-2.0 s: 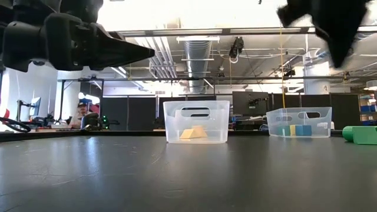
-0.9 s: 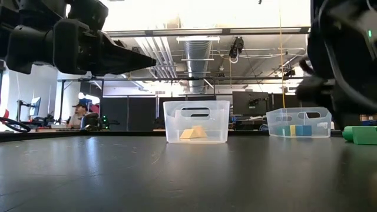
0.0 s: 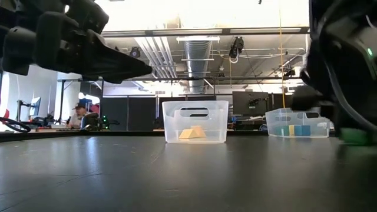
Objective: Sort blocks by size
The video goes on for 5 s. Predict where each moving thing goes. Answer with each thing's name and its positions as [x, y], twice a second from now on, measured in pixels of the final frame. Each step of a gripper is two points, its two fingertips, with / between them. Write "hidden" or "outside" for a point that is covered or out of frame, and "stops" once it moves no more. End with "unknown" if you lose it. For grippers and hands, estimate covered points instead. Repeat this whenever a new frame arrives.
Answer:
green triangular block: [354, 136] [265, 54] [244, 81] [224, 107] [203, 134] stops
right gripper: [356, 138]/[345, 135] [260, 54]/[268, 58] [241, 80]/[247, 82] [221, 105]/[226, 106] [201, 131]/[205, 130] [261, 84]/[264, 83] [337, 99]/[333, 96] [375, 127]/[370, 124] [376, 132]/[372, 130] [376, 135]/[374, 133] [376, 135]/[373, 133]

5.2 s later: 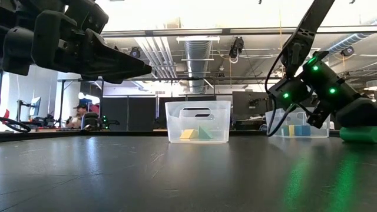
green cylinder: [359, 134] [359, 134] [355, 134] [345, 135] [332, 136] [318, 136] [306, 137] [291, 138] [282, 139] [293, 138] [295, 130]
blue triangular block: hidden hidden [346, 124] [329, 125] [278, 106] [211, 96] [199, 119] [201, 129] [203, 131] stops
right gripper: [376, 135]/[372, 133] [376, 133]/[371, 132] [354, 124]/[351, 123] [333, 124]/[331, 123] [283, 100]/[281, 100] [215, 95]/[213, 93] [200, 118]/[198, 116] [202, 119]/[199, 117] [211, 93]/[207, 91] [264, 99]/[272, 95] [296, 115]/[313, 110]

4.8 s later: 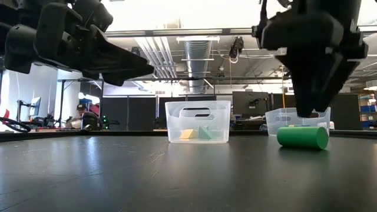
green cylinder: [303, 137] [284, 120] [265, 103] [233, 61] [193, 1] hidden hidden hidden hidden hidden hidden
left gripper: [154, 71]/[153, 67] [160, 72]/[159, 68] [166, 72]/[164, 69] [176, 45]/[170, 43] [187, 0]/[177, 0] outside outside outside outside outside outside
right gripper: [303, 117]/[321, 111] [286, 112]/[300, 108] [268, 108]/[279, 104] outside outside outside outside [208, 15]/[194, 3] [213, 33]/[206, 24] [213, 50]/[211, 42] [207, 58]/[206, 47]

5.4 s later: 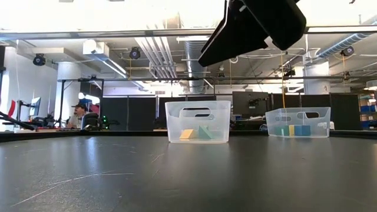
left gripper: outside outside outside outside outside outside outside [0, 29]/[14, 33] [5, 106]/[38, 106] [20, 88]/[49, 88] [36, 69]/[60, 69]
right gripper: [201, 65]/[202, 51] [209, 63]/[207, 49] [216, 62]/[212, 47] [222, 60]/[216, 45] [222, 57]/[217, 42] [221, 55]/[218, 39] [266, 14]/[256, 6] [341, 4]/[340, 0] outside outside outside

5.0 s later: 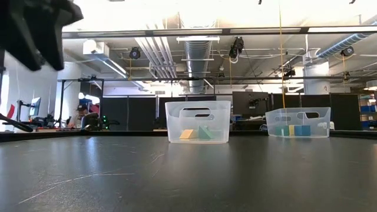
left gripper: [36, 69]/[60, 69] [47, 75]/[71, 73] outside [137, 18]/[135, 13] outside outside outside outside outside outside outside

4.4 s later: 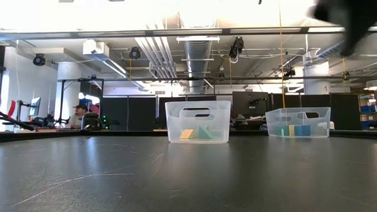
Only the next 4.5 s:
right gripper: [343, 57]/[349, 54] outside outside outside outside outside outside outside outside [366, 50]/[356, 42]

